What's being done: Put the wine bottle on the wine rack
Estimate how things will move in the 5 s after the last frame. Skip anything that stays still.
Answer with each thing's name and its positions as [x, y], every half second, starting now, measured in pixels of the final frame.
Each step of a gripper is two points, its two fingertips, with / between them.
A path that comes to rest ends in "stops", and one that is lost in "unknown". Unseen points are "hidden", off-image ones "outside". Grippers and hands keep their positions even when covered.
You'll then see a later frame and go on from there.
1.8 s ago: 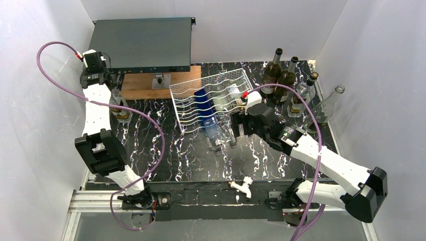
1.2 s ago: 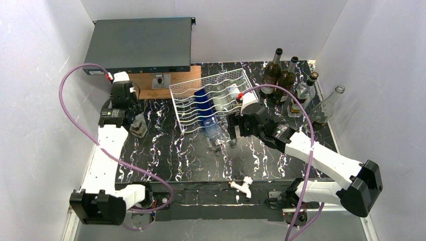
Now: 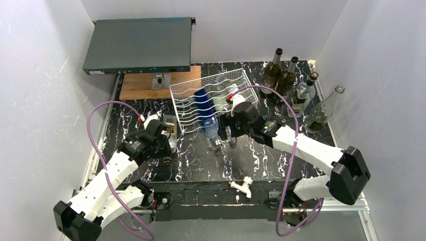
small clear bottle with gold label: [170, 136] [177, 145] [178, 145] [178, 145] [177, 145] [182, 148] [202, 149] [207, 148] [199, 146] [196, 142] [190, 130]
robot's left gripper: [166, 150]/[170, 149] [181, 156]/[181, 156] [165, 149]/[183, 144] [155, 150]/[174, 142] [153, 153]/[172, 144] [153, 154]/[172, 146] [178, 161]/[189, 152] [183, 160]/[193, 151] [180, 160]/[191, 152] [167, 153]/[182, 144] [158, 150]/[175, 142]
robot's right gripper: [218, 133]/[235, 126] [210, 138]/[226, 131] [195, 163]/[210, 152] [188, 170]/[200, 159] [189, 167]/[197, 160] [204, 169]/[209, 164] [222, 172]/[228, 168] [212, 170]/[218, 167] [204, 166]/[210, 164] [200, 162]/[206, 160] [192, 150]/[199, 148]

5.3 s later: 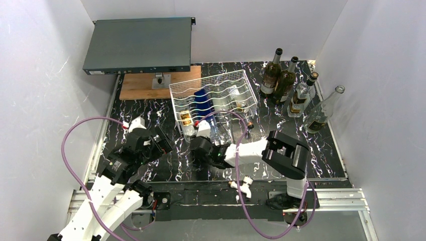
brown wine bottle: [271, 75] [271, 75] [271, 75] [271, 75] [271, 75] [271, 75] [271, 75] [270, 75] [270, 75] [270, 67] [270, 48]
robot's left gripper: [157, 150]/[174, 143] [154, 151]/[172, 144] [153, 151]/[171, 144] [151, 144]/[170, 139] [156, 138]/[175, 135] [161, 139]/[179, 138] [163, 140]/[181, 139] stops
robot's right gripper: [192, 147]/[198, 146] [187, 136]/[194, 136] [185, 141]/[199, 138] [188, 139]/[205, 131] [236, 97]/[257, 93] [259, 64]/[280, 65] [265, 50]/[286, 52] [268, 54]/[285, 56] [271, 54]/[282, 55] [272, 54]/[278, 54] [272, 46]/[279, 46]

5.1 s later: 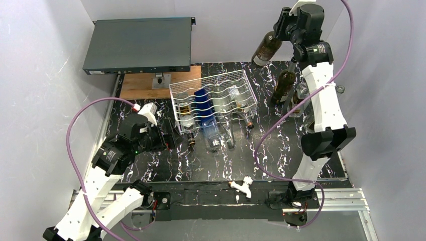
brown wine bottle: [269, 46] [248, 52] [240, 60] [241, 66] [242, 70] [244, 82] [243, 93] stops
robot's right gripper: [274, 24]/[282, 24] [244, 28]/[251, 27] [241, 46]/[248, 44] [240, 47]/[247, 45] [241, 53]/[248, 51] [250, 85]/[257, 83] [252, 103]/[253, 103] [249, 104]/[254, 103] [247, 119]/[259, 117] [246, 115]/[253, 114] [242, 112]/[255, 112]

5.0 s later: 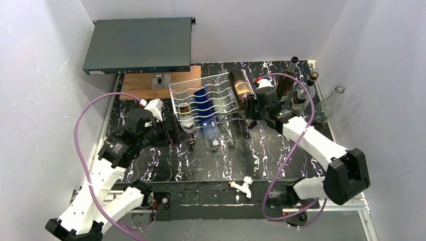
olive green wine bottle: [284, 84] [284, 84] [284, 84] [284, 84] [284, 84] [284, 84] [281, 80] [270, 75] [258, 60] [242, 56] [227, 68]
robot's right gripper: [244, 112]/[253, 112] [244, 102]/[263, 101] [263, 69]/[286, 70] [286, 59]/[309, 63] [286, 56]/[307, 60] [285, 60]/[299, 63] [289, 62]/[296, 63] [285, 59]/[292, 60] [264, 56]/[272, 55] [259, 32]/[268, 31] [233, 29]/[241, 27]

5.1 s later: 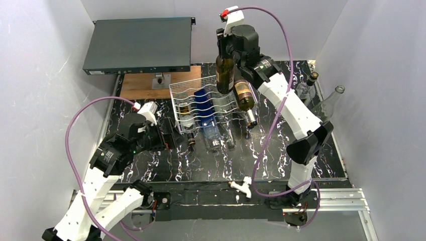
olive green wine bottle: [225, 69] [218, 72] [217, 71] [221, 79] [224, 89] [224, 103] [225, 104] [223, 100] stops
robot's right gripper: [218, 42]/[226, 39] [212, 45]/[219, 43] [210, 45]/[217, 43] [221, 64]/[228, 62] [229, 92]/[236, 91] [233, 110]/[233, 110] [225, 108]/[232, 107] [219, 100]/[232, 97] [217, 102]/[235, 97] [223, 108]/[242, 102] [224, 113]/[237, 110]

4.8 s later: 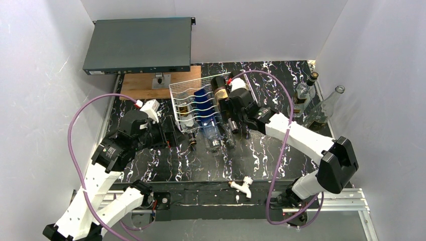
clear liquor bottle with dark label: [300, 98] [300, 98] [300, 98] [300, 98] [300, 98] [300, 98] [300, 98] [300, 97] [295, 97] [283, 98] [274, 95]
robot's right gripper: [223, 114]/[241, 109] [224, 111]/[234, 109] [222, 109]/[236, 108] [232, 93]/[254, 90] [281, 73]/[305, 78] [301, 72]/[322, 80] [304, 71]/[324, 79] [304, 73]/[320, 80] [307, 76]/[314, 78] [298, 77]/[305, 80] [287, 74]/[295, 75]

